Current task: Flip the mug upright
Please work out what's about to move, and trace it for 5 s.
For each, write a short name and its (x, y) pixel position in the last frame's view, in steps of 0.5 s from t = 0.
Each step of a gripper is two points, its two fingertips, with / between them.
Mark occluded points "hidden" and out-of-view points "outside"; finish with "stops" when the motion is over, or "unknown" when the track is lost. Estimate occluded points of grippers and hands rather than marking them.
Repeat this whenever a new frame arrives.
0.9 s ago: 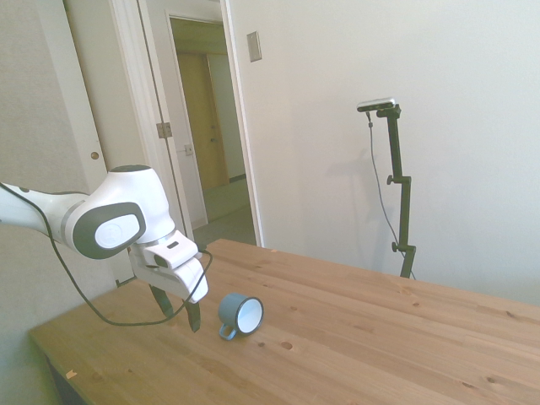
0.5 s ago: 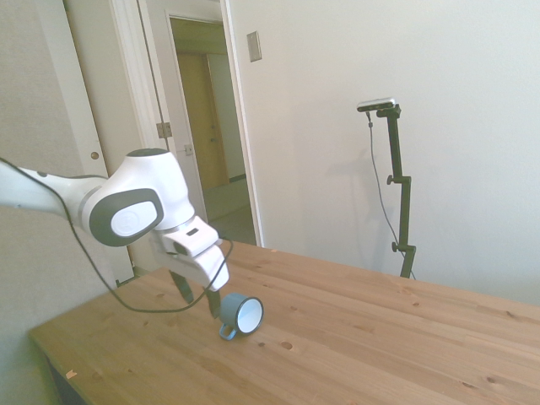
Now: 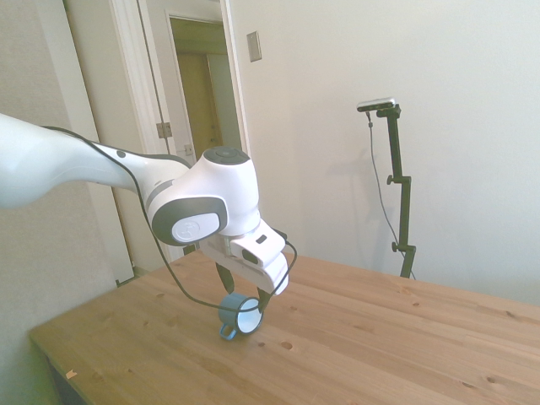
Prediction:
blue enamel mug: (240, 316) (240, 316) (240, 316) (240, 316) (240, 316) (234, 313) (229, 310) (243, 300) (248, 306) (256, 309) (259, 308)
gripper: (261, 310)/(233, 292) (264, 315)/(238, 293) (257, 316)/(233, 293) (244, 311)/(222, 289) (242, 312)/(220, 288) (237, 306)/(225, 292) (233, 300)/(228, 294) (232, 284)/(232, 284) (236, 286)/(236, 286) (244, 289)/(244, 289) (245, 291)/(245, 291)

